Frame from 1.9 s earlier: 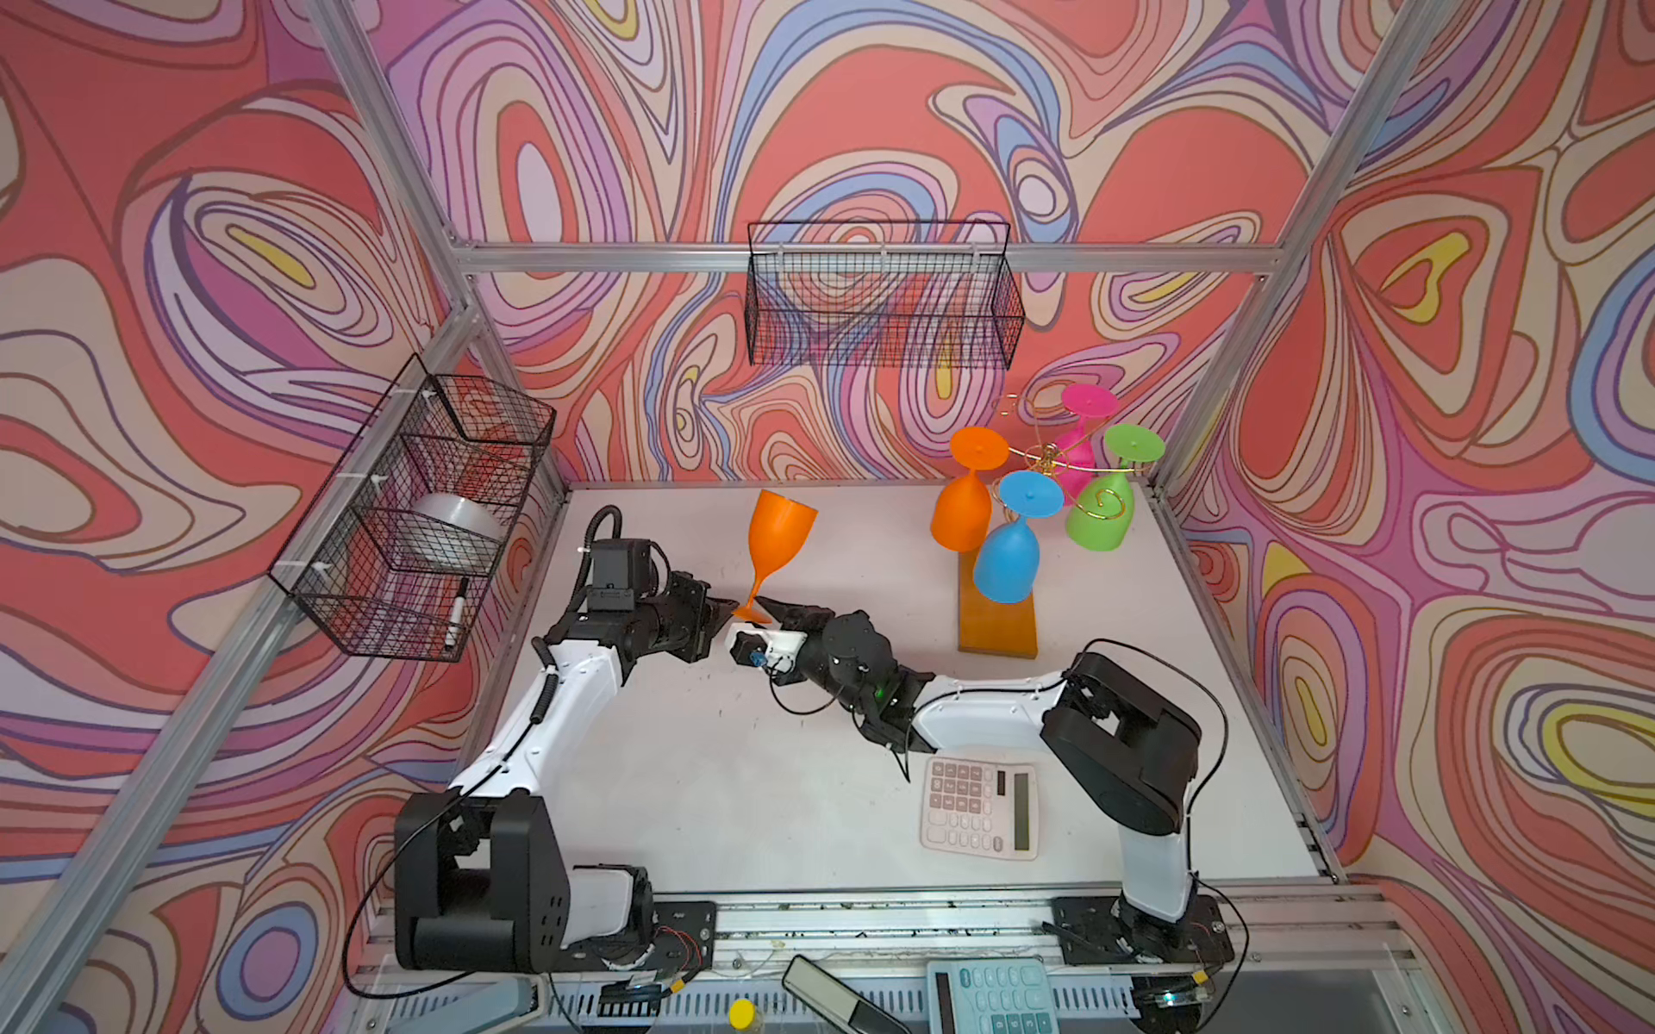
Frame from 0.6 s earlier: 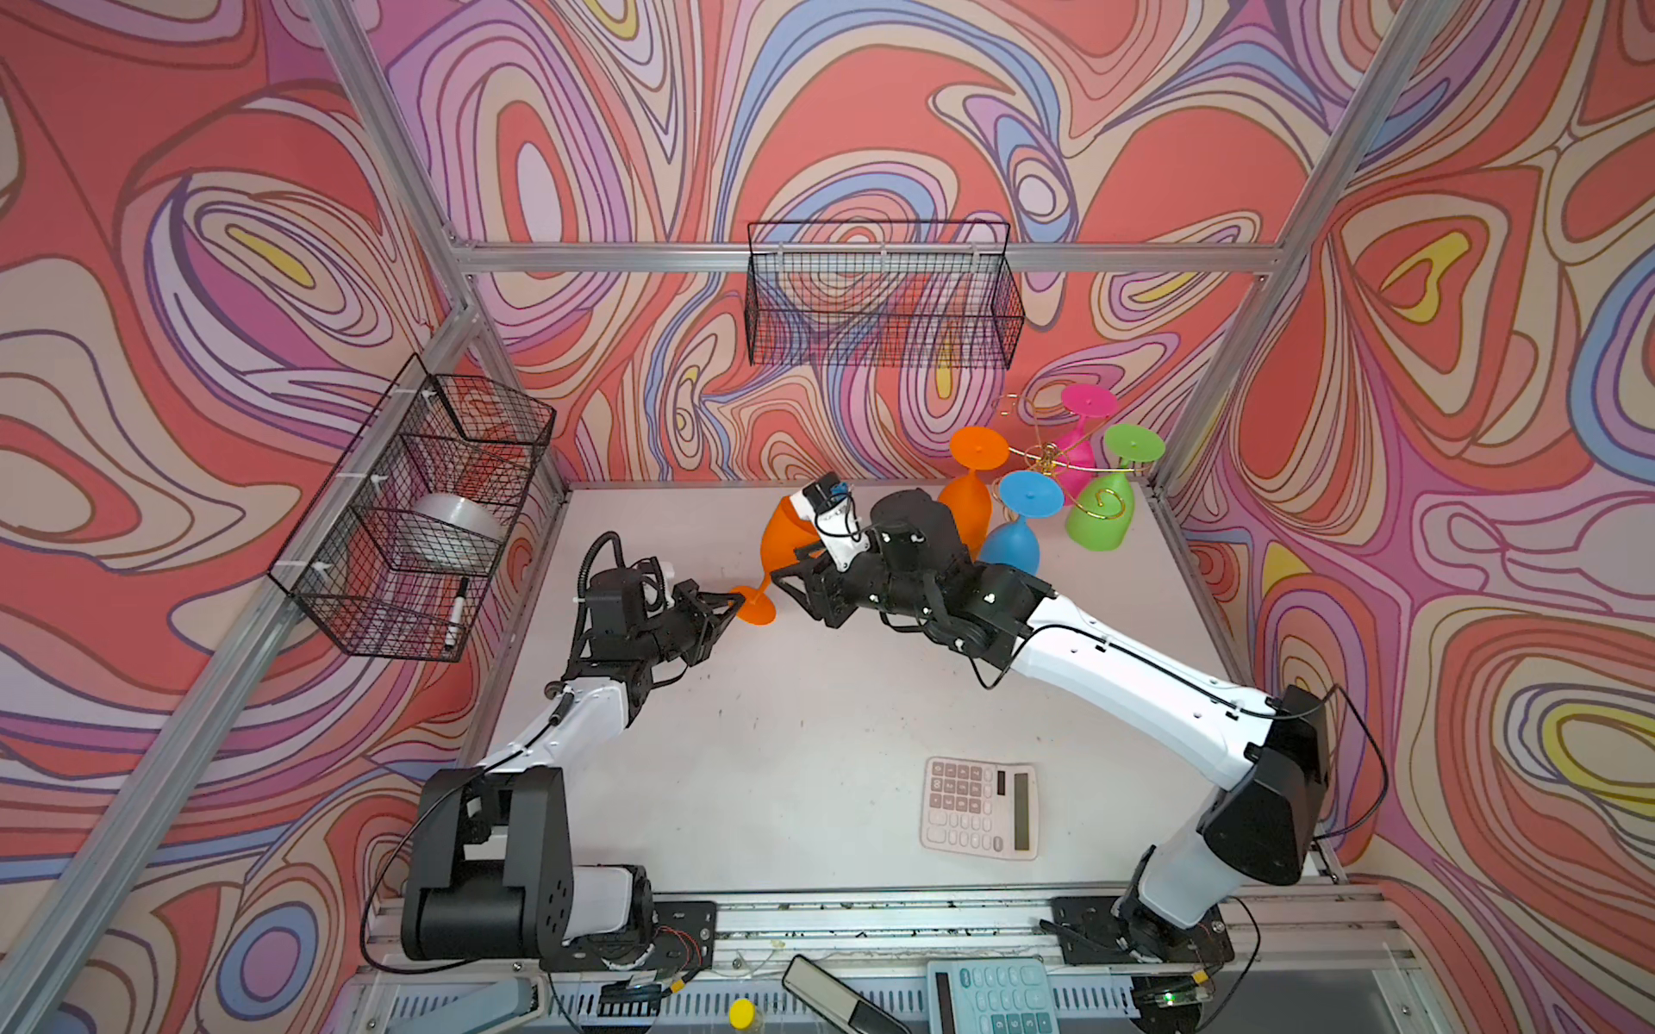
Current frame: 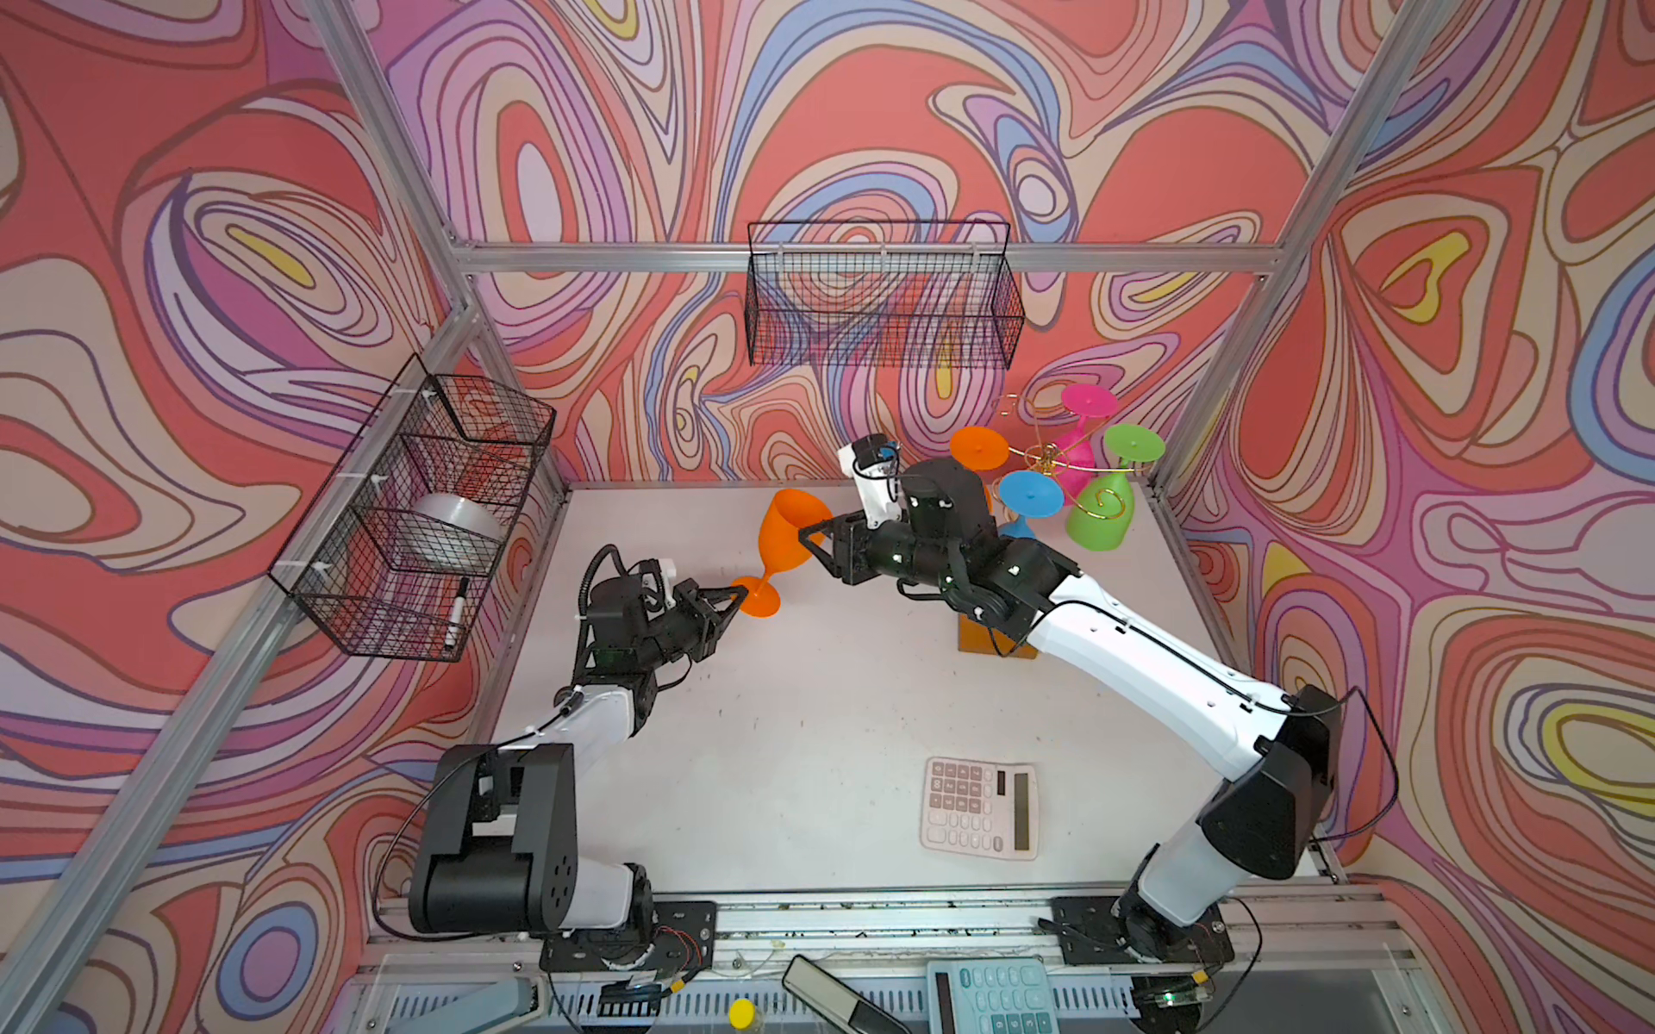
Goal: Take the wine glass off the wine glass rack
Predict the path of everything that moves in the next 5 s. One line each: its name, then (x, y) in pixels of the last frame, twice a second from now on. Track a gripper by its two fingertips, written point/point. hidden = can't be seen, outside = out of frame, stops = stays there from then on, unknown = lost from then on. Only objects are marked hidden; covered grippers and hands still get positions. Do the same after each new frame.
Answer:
robot's right gripper: (801, 534)/(821, 528) (789, 507)/(806, 498) (785, 533)/(796, 521) (788, 544)/(796, 534) (791, 558)/(796, 550) (785, 574)/(790, 565) (800, 593)/(814, 554) (798, 581)/(808, 550) (798, 586)/(804, 564) stops

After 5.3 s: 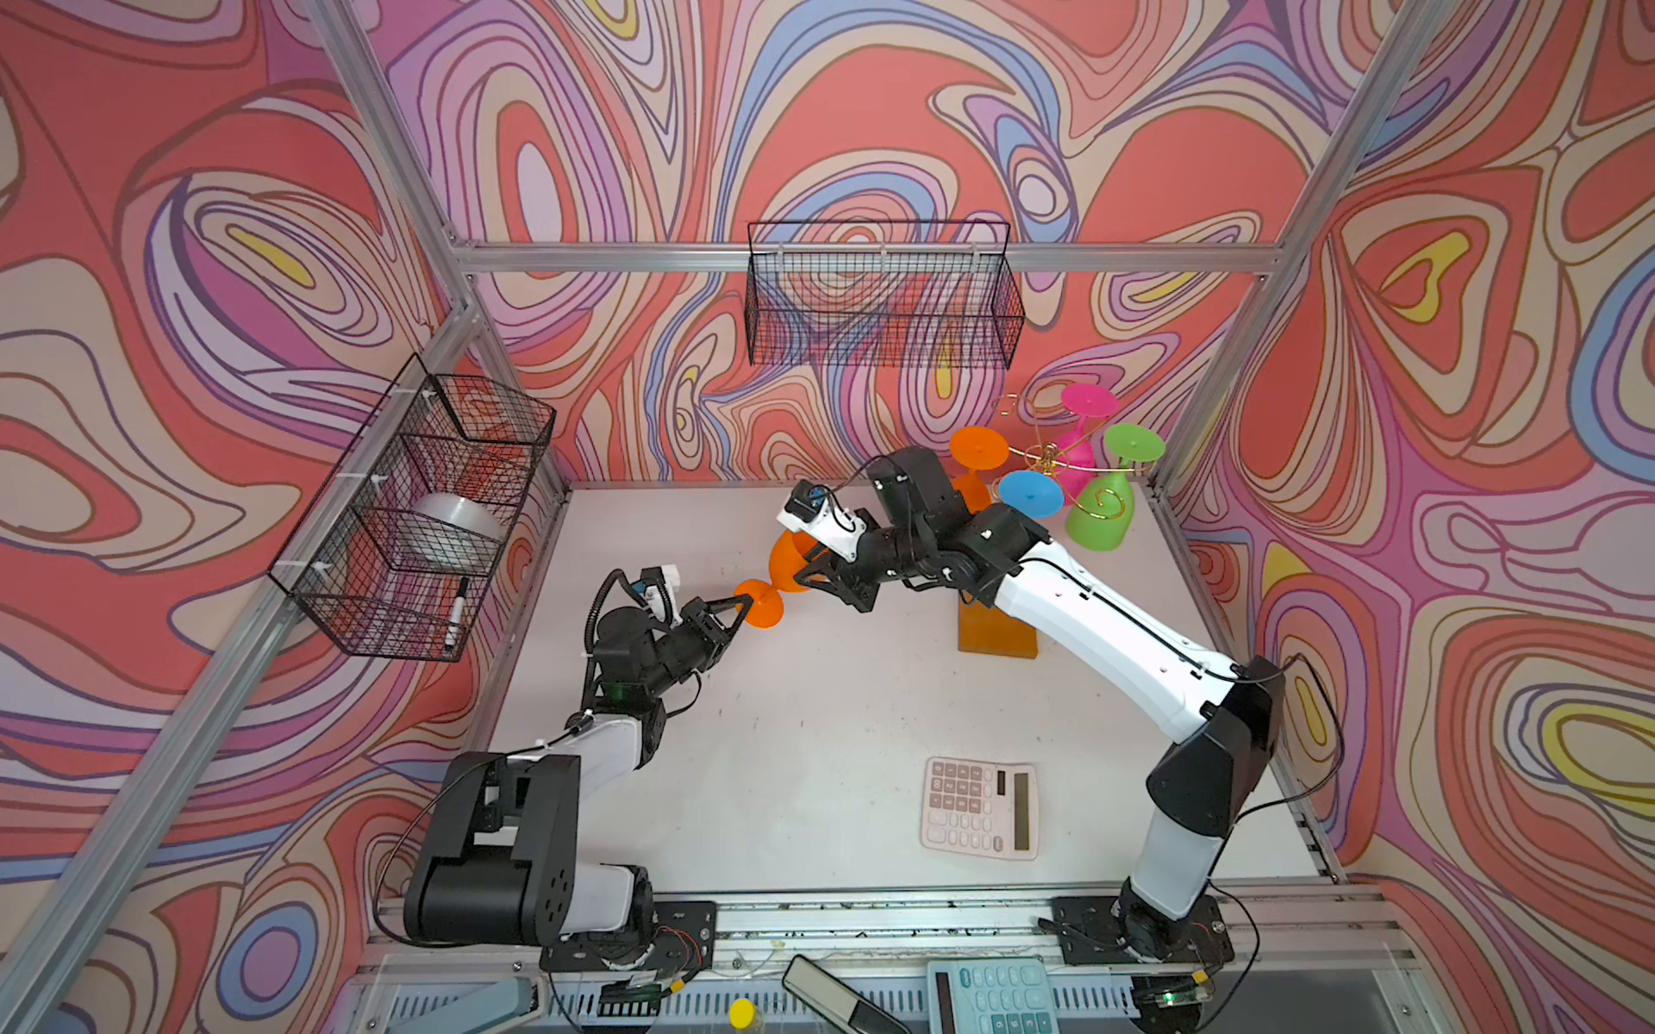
orange wine glass: (789, 564) (787, 560) (791, 551) (814, 527) (831, 514) (833, 513) stops
robot's left gripper: (750, 602)/(750, 601) (749, 601)/(750, 600) (734, 607)/(745, 590) (708, 624)/(732, 600) (691, 611)/(729, 585) stops
robot's right gripper: (797, 579)/(802, 568) (793, 567)/(793, 567) (790, 556)/(790, 556) (807, 527)/(807, 527) (821, 514)/(821, 514) (827, 515)/(827, 515) (826, 520)/(826, 520) (828, 520)/(828, 520) (827, 520)/(831, 516) (815, 514)/(832, 494) (802, 514)/(835, 478)

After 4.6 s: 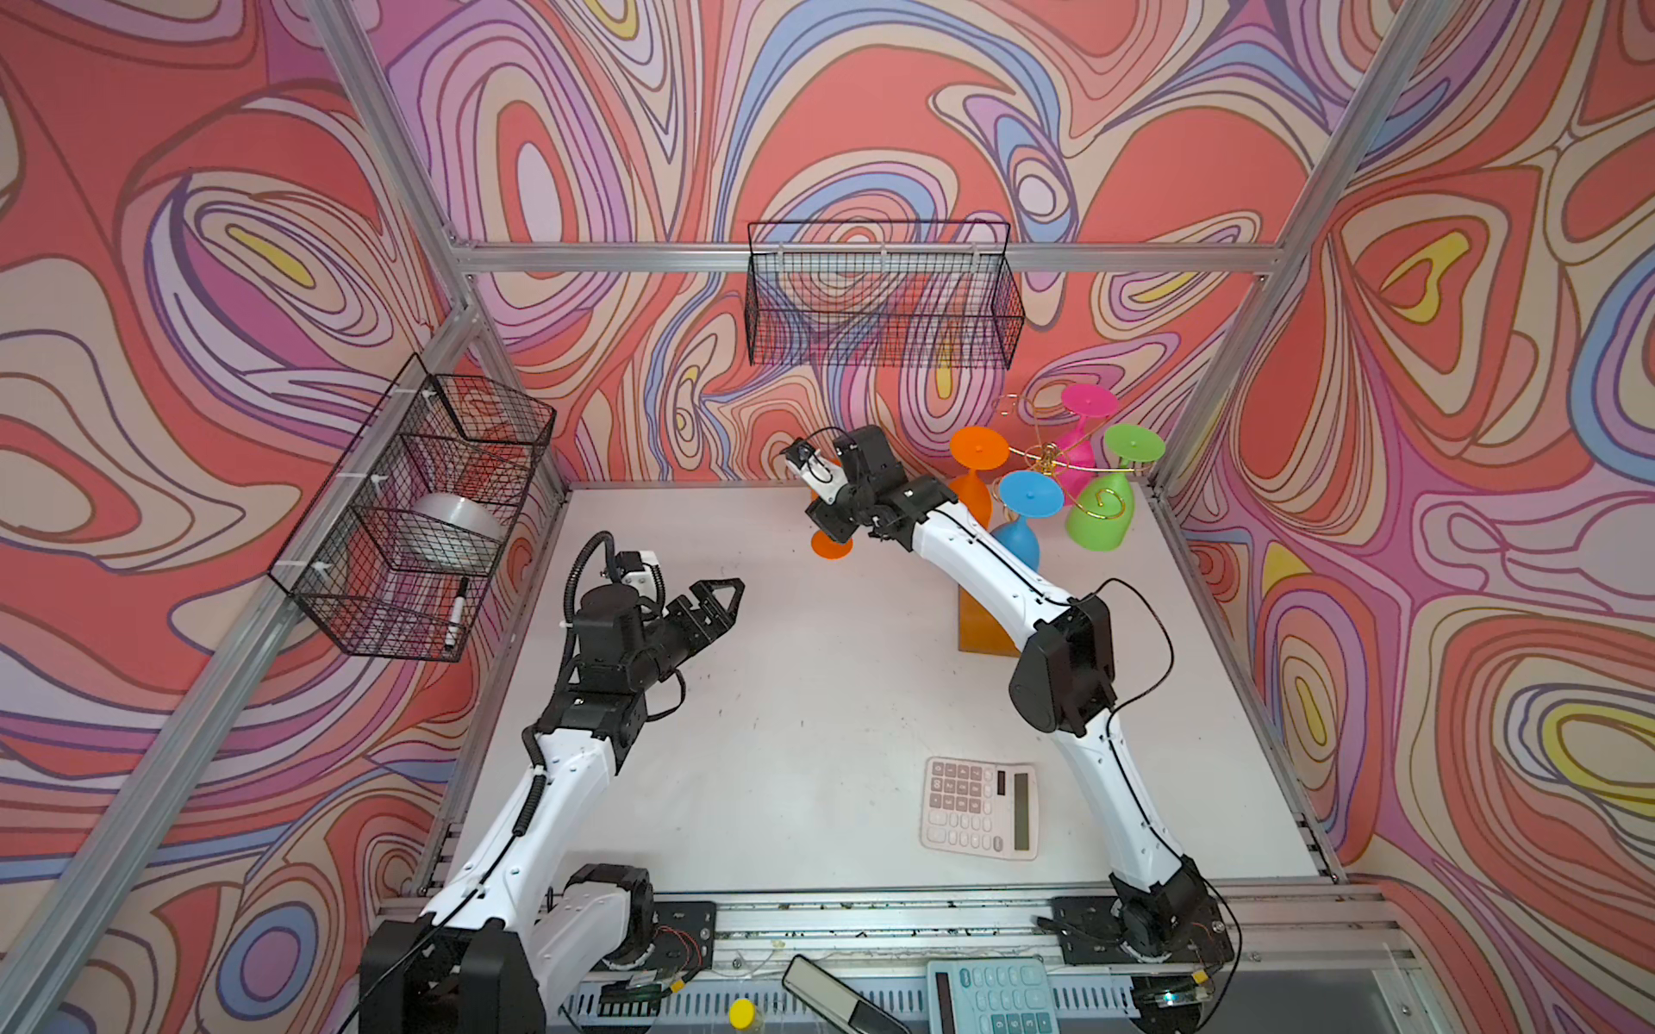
robot's left gripper: (705, 612)/(740, 585) (699, 610)/(740, 582) (682, 572)/(731, 550) (672, 523)/(731, 516) (806, 505)/(868, 546) (814, 553)/(868, 602) (824, 559)/(876, 609) (835, 564)/(885, 612) stops
robot's right gripper: (811, 513)/(832, 488) (800, 511)/(836, 473) (771, 516)/(816, 468) (871, 431)/(936, 397) (1073, 387)/(1131, 401) (1228, 414)/(1248, 449) (1236, 440)/(1233, 466) (1219, 432)/(1215, 453) (1179, 429)/(1176, 447) (1157, 429)/(1155, 445) (1161, 428)/(1160, 436)

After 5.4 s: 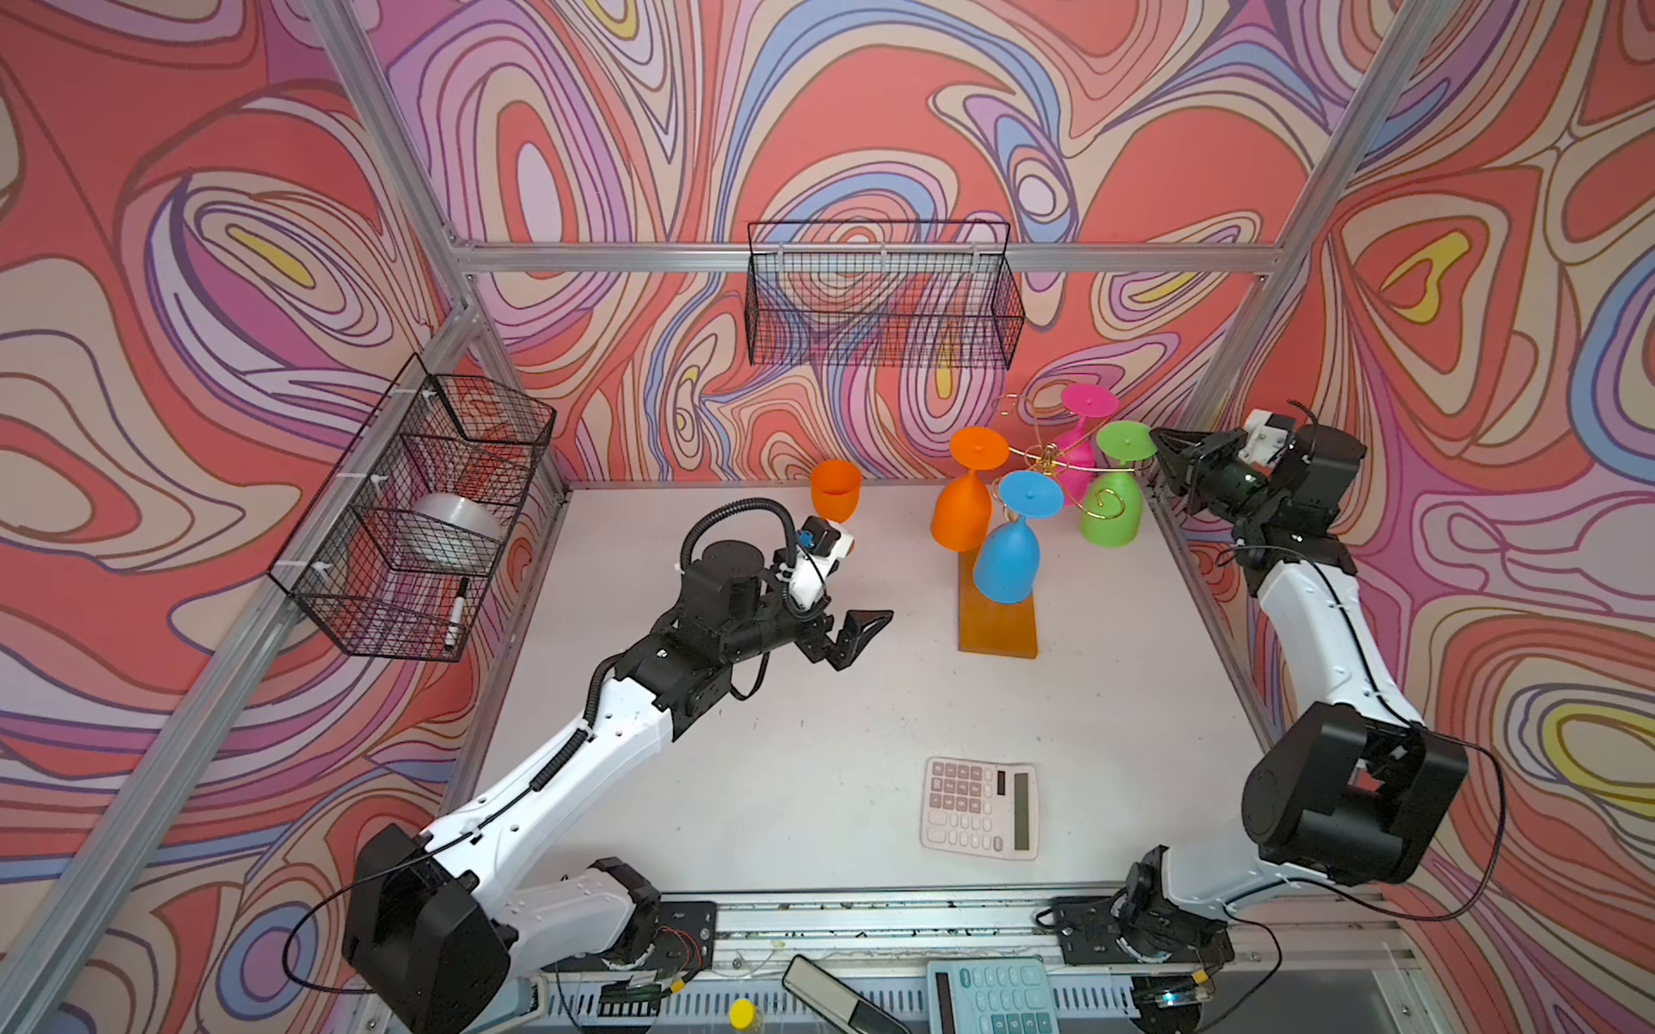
green wine glass: (1114, 491) (1108, 489) (1117, 482) (1126, 482) (1125, 492) (1110, 496) (1104, 485) (1104, 473) (1109, 465) (1150, 467) (1184, 442)
robot's right gripper: (1154, 431)/(1154, 436) (1152, 438)/(1152, 438) (1164, 429)/(1164, 429) (1176, 430)/(1176, 430) (1172, 441)/(1172, 441) (1160, 444)/(1160, 444) (1145, 439)/(1145, 439) (1142, 422)/(1142, 422) (1151, 413)/(1151, 413) (1177, 419)/(1177, 419) (1202, 390)/(1202, 390)

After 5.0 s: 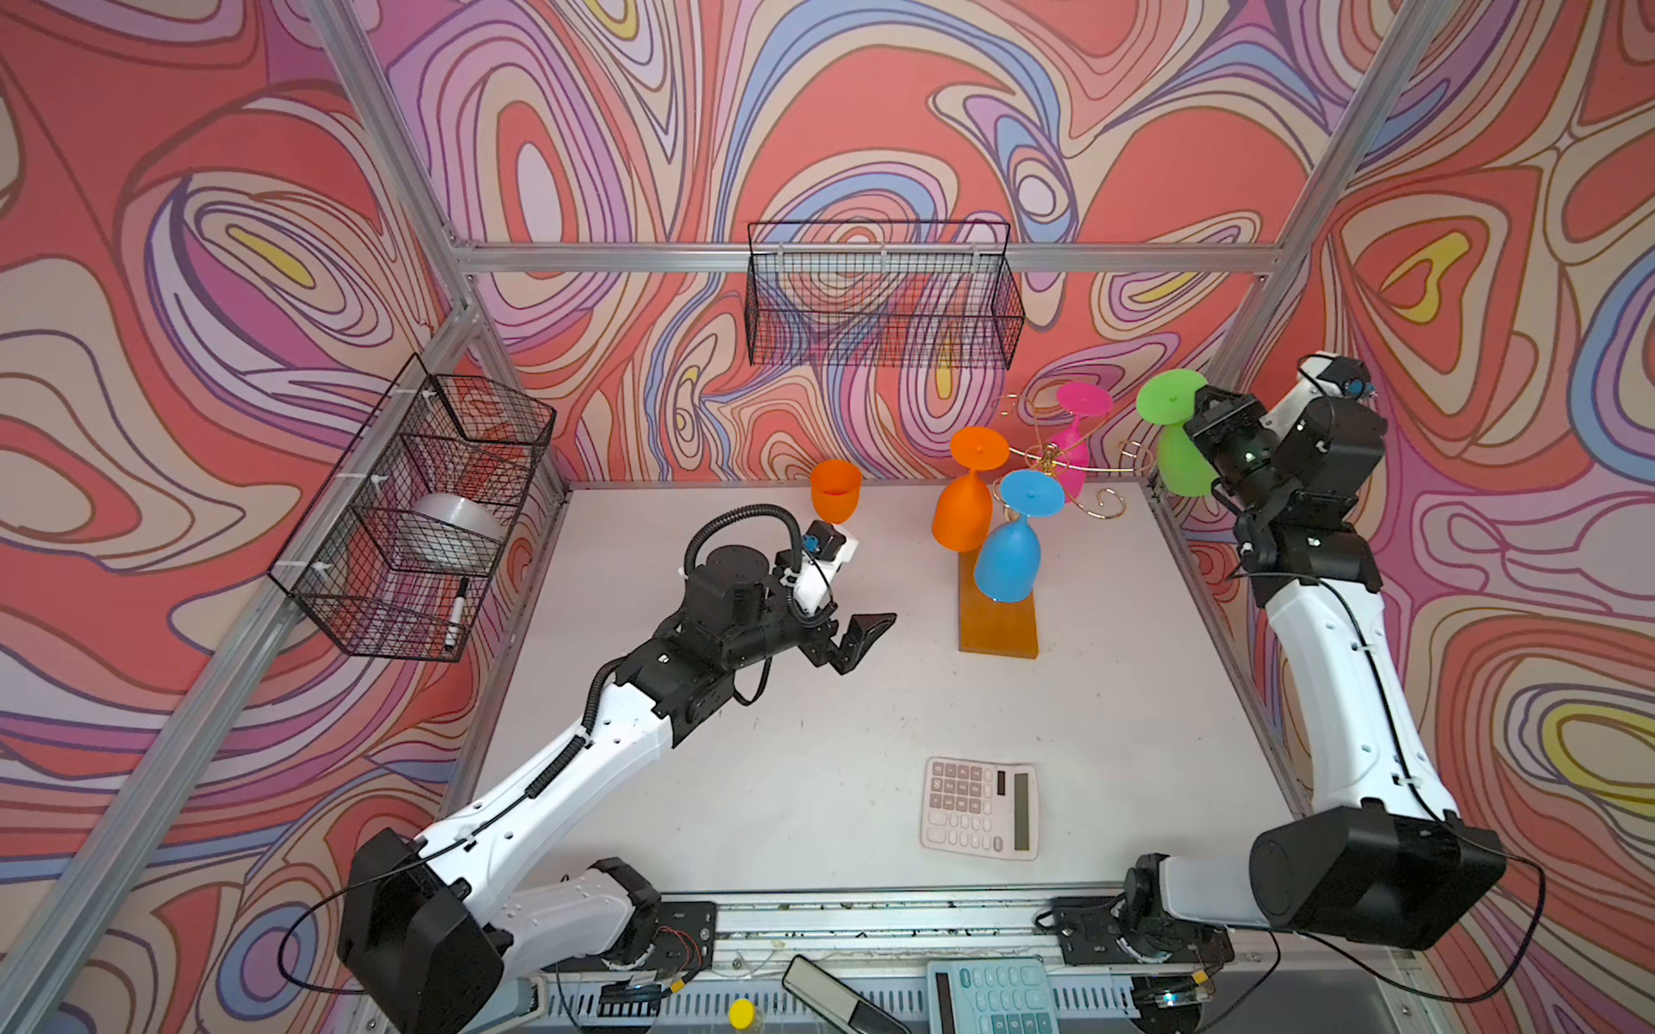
green wine glass: (1184, 442) (1058, 416) (926, 431) (833, 496) (806, 553) (798, 564) (791, 574) stops
robot's left gripper: (842, 567)/(892, 617) (805, 554)/(863, 586) (703, 530)/(765, 527) (651, 528)/(710, 504) (647, 505)/(705, 477) (668, 543)/(715, 507) (694, 610)/(722, 566) (721, 657)/(732, 620) (732, 658)/(739, 625) (739, 654)/(743, 629) (748, 651)/(750, 641)
robot's right gripper: (1202, 390)/(1202, 390) (1074, 374)/(1074, 374) (834, 482)/(834, 482) (784, 564)/(784, 564) (759, 640)/(759, 640) stops

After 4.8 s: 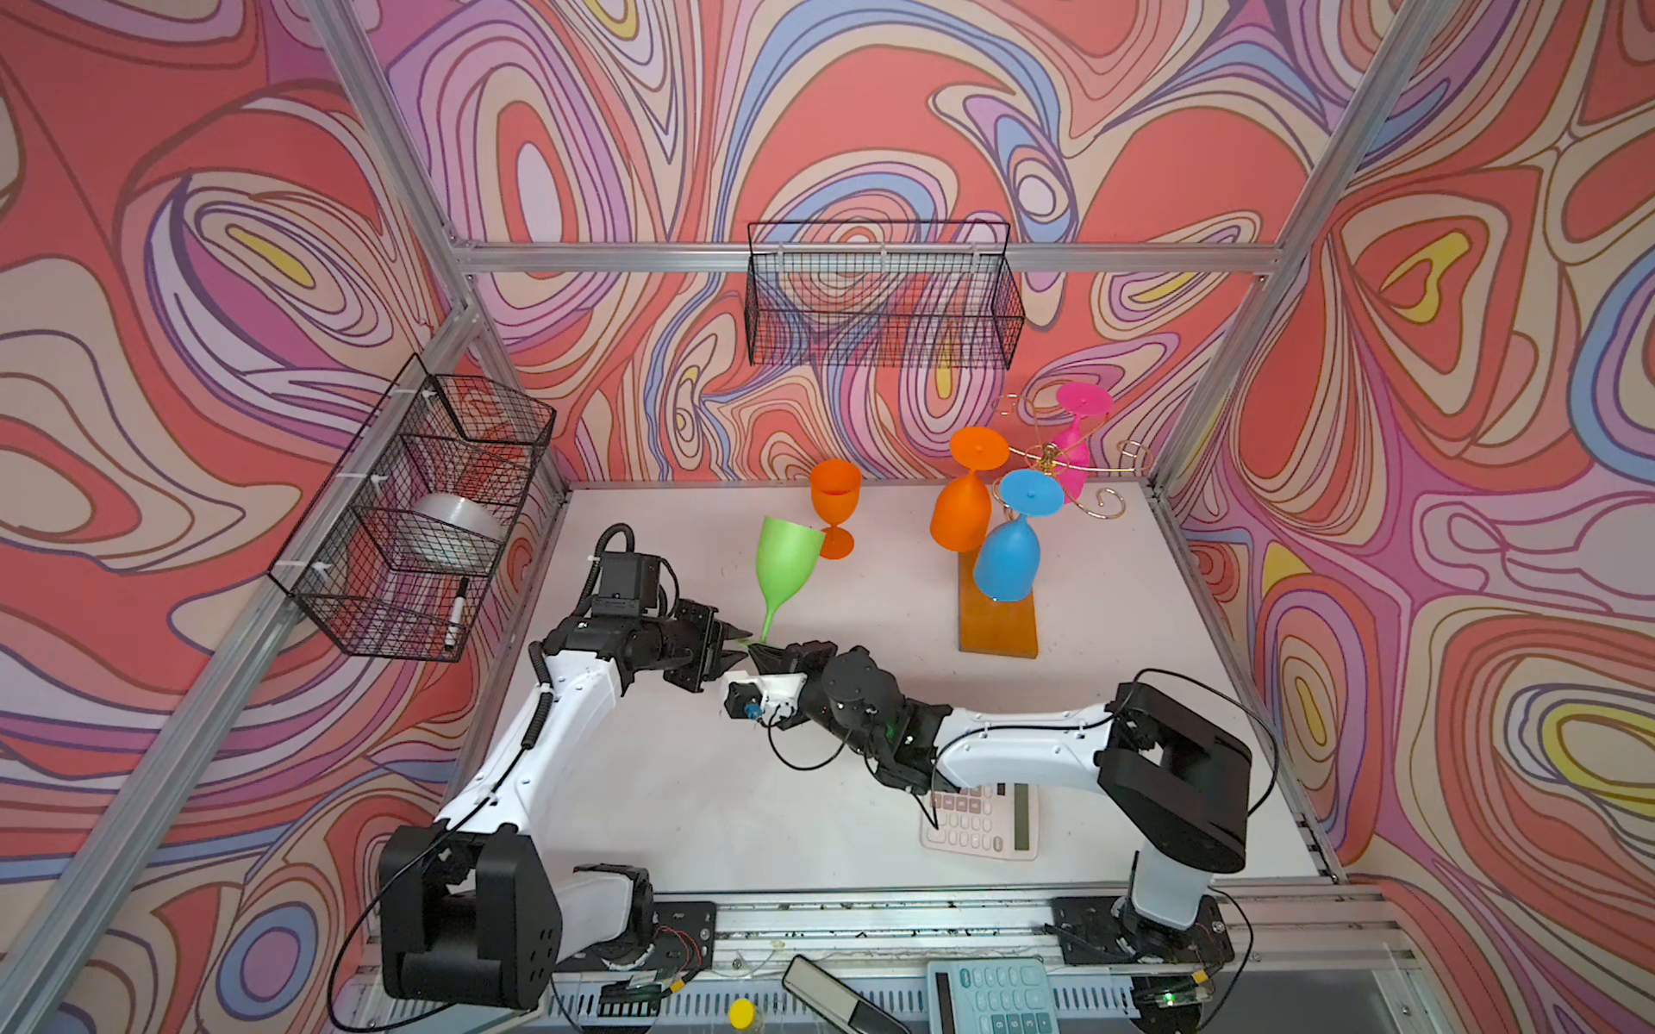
robot's left gripper: (745, 653)/(749, 636) (750, 642)/(751, 640) (753, 631)/(753, 629) (763, 631)/(763, 629) (766, 616)/(766, 615) (763, 603)/(763, 602) stops
robot's right gripper: (752, 648)/(752, 648) (753, 649)/(753, 649) (763, 641)/(770, 625) (797, 523)/(816, 503) (804, 524)/(822, 507) (807, 544)/(822, 530) (786, 568)/(796, 557) stops

